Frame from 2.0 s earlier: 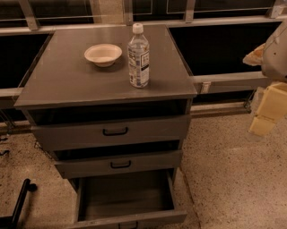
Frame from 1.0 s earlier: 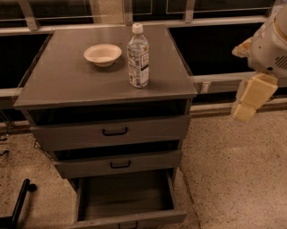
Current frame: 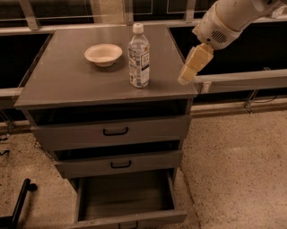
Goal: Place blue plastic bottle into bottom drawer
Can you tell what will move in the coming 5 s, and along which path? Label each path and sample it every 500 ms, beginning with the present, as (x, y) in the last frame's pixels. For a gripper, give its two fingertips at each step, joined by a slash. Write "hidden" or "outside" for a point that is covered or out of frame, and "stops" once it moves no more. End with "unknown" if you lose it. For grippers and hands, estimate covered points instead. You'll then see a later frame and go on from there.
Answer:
robot gripper with yellow fingers: (182, 82)/(193, 31) (176, 82)/(188, 32) (161, 81)/(177, 33) (142, 78)/(160, 33) (137, 77)/(155, 34) (137, 76)/(154, 35) (133, 74)/(150, 35) (129, 73)/(146, 35) (128, 71)/(142, 38) (128, 68)/(139, 44) (129, 65)/(135, 49)

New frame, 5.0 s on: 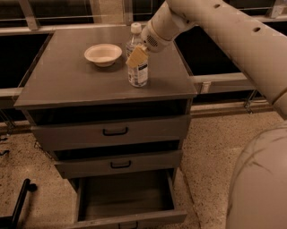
clear plastic bottle with blue label: (137, 57) (138, 55) (147, 51) (155, 53) (156, 63) (154, 70) (150, 91) (144, 115) (141, 124) (139, 136) (136, 156)
robot gripper with yellow fingers: (129, 65)/(135, 49) (130, 63)/(136, 47) (140, 61)/(145, 44) (149, 65)/(153, 45) (152, 76)/(156, 53) (150, 83)/(154, 60) (146, 104)/(149, 81) (140, 127)/(143, 106) (138, 136)/(141, 116) (135, 149)/(138, 129) (133, 169)/(135, 148)

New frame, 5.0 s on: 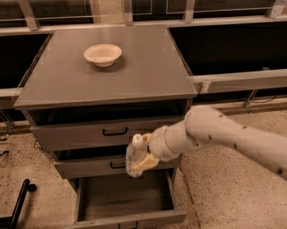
clear plastic bottle with blue label: (136, 156) (134, 164) (134, 173) (134, 179) (136, 187) (136, 189) (136, 191) (136, 193) (135, 195) (135, 197) (134, 198)
robot gripper with yellow fingers: (133, 169)/(135, 148) (130, 176)/(133, 156) (130, 183)/(133, 165) (131, 189)/(133, 172) (133, 197)/(135, 181) (133, 199)/(135, 182) (133, 200)/(135, 184) (133, 202)/(135, 186) (133, 204)/(134, 188) (132, 205)/(133, 191) (131, 207)/(133, 192)

